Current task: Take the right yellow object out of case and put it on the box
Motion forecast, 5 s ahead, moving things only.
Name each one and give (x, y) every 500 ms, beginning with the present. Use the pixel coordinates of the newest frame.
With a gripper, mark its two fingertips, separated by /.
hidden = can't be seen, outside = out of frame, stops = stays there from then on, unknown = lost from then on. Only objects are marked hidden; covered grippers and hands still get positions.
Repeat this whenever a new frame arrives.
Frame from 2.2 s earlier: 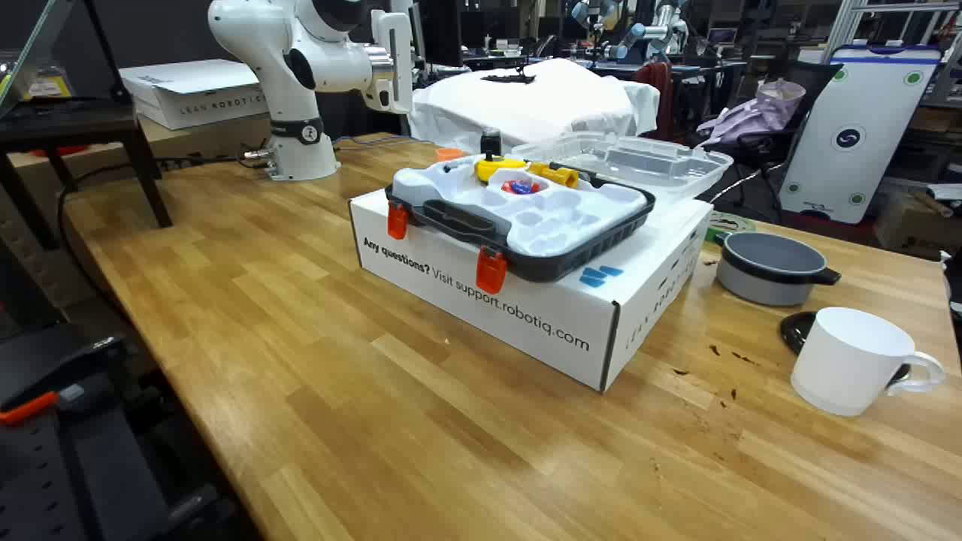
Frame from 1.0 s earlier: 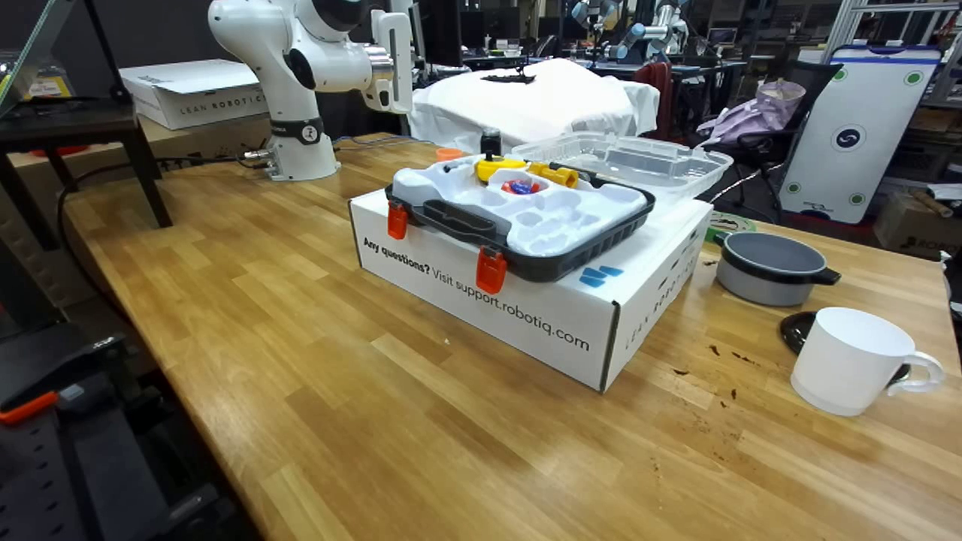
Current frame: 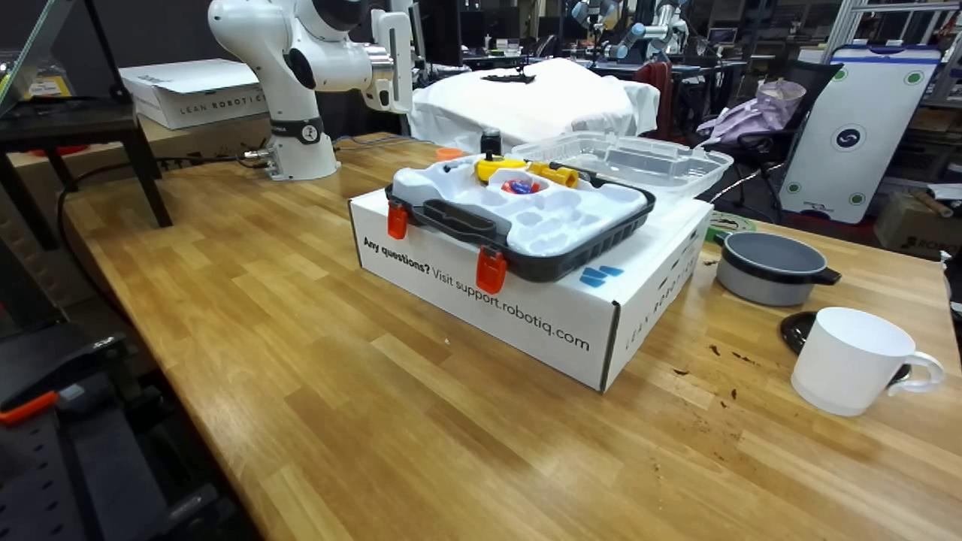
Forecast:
gripper: outside outside outside outside outside outside outside/(364, 7) outside/(392, 11) outside/(402, 9) (473, 12)/(429, 21) (493, 21)/(454, 26)

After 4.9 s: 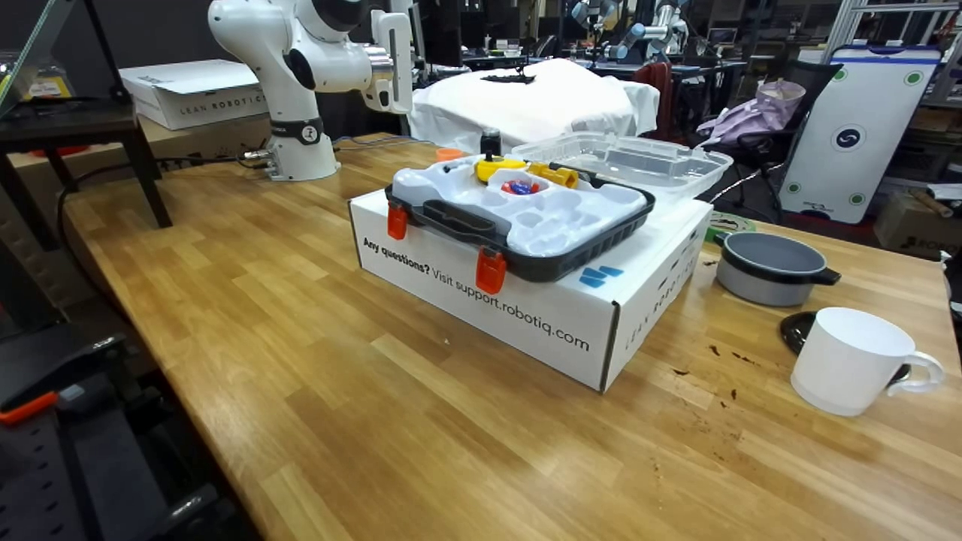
gripper: (494, 20)/(454, 27) (490, 21)/(453, 24) (488, 26)/(457, 28) (485, 46)/(480, 43) (485, 46)/(481, 42) (501, 68)/(508, 63) (519, 79)/(536, 70) (514, 77)/(530, 68) (523, 87)/(541, 77) (531, 112)/(553, 101) (532, 133)/(557, 122)

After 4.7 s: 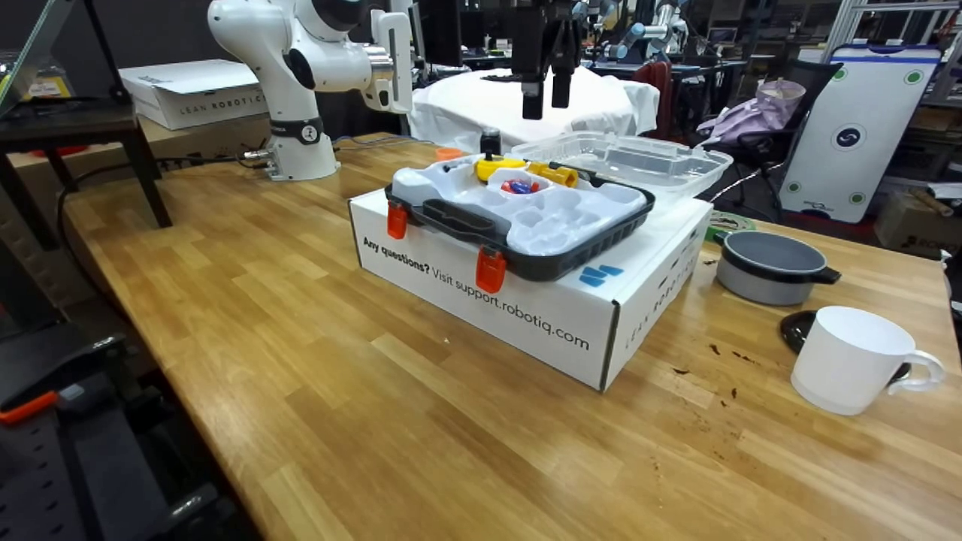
gripper: (535, 119)/(559, 108) (531, 140)/(556, 129) (534, 142)/(559, 130) (531, 154)/(558, 141) (533, 157)/(561, 144) (529, 169)/(558, 157) (528, 177)/(557, 164) (533, 175)/(562, 162) stops

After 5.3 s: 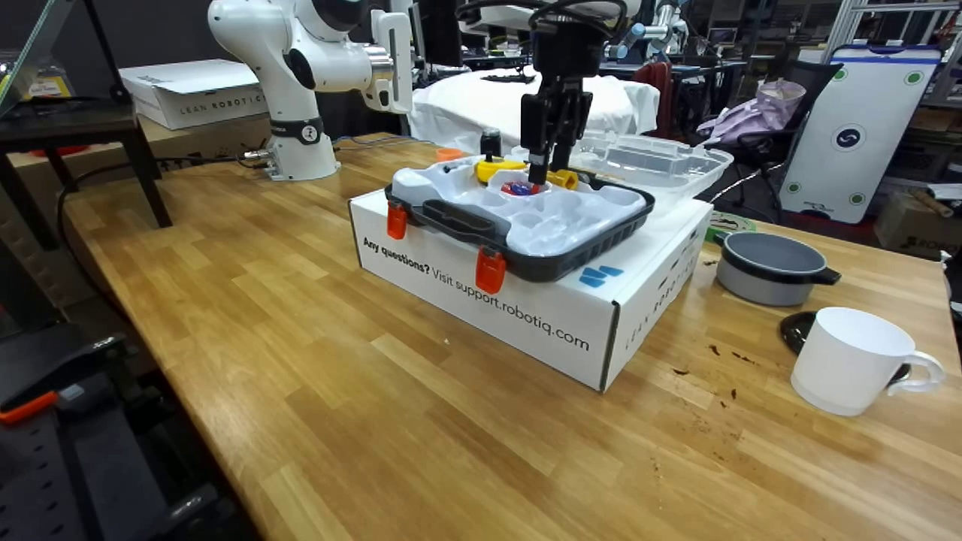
yellow dumbbell-shaped toy part: (553, 176) (550, 176) (547, 176) (553, 161) (549, 117) (498, 92) (434, 86) (394, 94) (362, 101) (354, 129) (361, 144)
gripper: (538, 183)/(558, 173) (545, 180)/(550, 178) (544, 179)/(550, 176) (552, 161)/(556, 158) (547, 117)/(552, 115) (497, 90)/(501, 87) (431, 82)/(434, 79) (397, 93)/(396, 90) (365, 100)/(360, 98) (358, 129)/(352, 127) (366, 144)/(360, 141)

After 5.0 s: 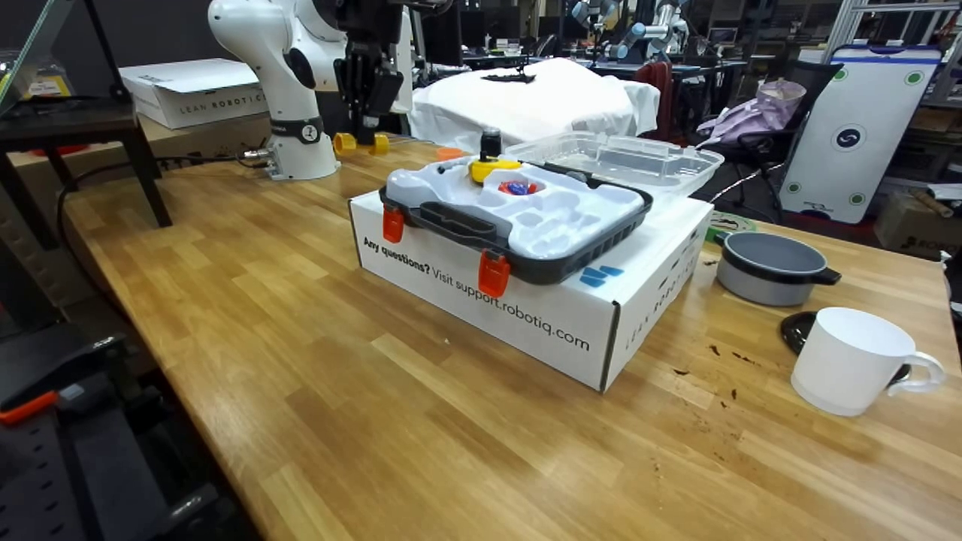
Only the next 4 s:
yellow dumbbell-shaped toy part: (361, 144) (364, 158) (374, 169) (386, 179) (397, 189) stops
gripper: (366, 144)/(360, 141) (367, 159)/(362, 157) (385, 171)/(381, 168) (402, 180)/(394, 175) (408, 179)/(392, 170) (410, 178)/(391, 167) (417, 147)/(392, 135) (410, 127)/(386, 115) (402, 82)/(384, 72)

